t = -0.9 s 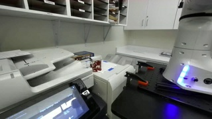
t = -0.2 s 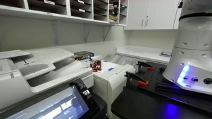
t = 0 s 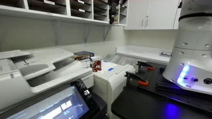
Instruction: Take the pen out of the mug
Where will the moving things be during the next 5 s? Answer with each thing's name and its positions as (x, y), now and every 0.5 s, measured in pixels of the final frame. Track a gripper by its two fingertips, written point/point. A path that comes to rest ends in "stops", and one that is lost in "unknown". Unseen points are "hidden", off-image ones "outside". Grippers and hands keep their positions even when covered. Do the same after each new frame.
orange and black pen: (95, 64) (95, 64) (95, 64) (95, 64) (95, 64) (95, 64) (95, 64) (95, 61) (96, 53) (101, 47) (108, 59)
gripper: (111, 24)/(112, 22) (102, 42)/(106, 41) (100, 43)/(105, 43) (95, 50)/(98, 52) (93, 56)/(95, 57) (94, 58)/(96, 60) (94, 62)/(96, 63) (93, 61)/(94, 62) (92, 52)/(92, 52) (102, 45)/(102, 45) (107, 60)/(107, 60)

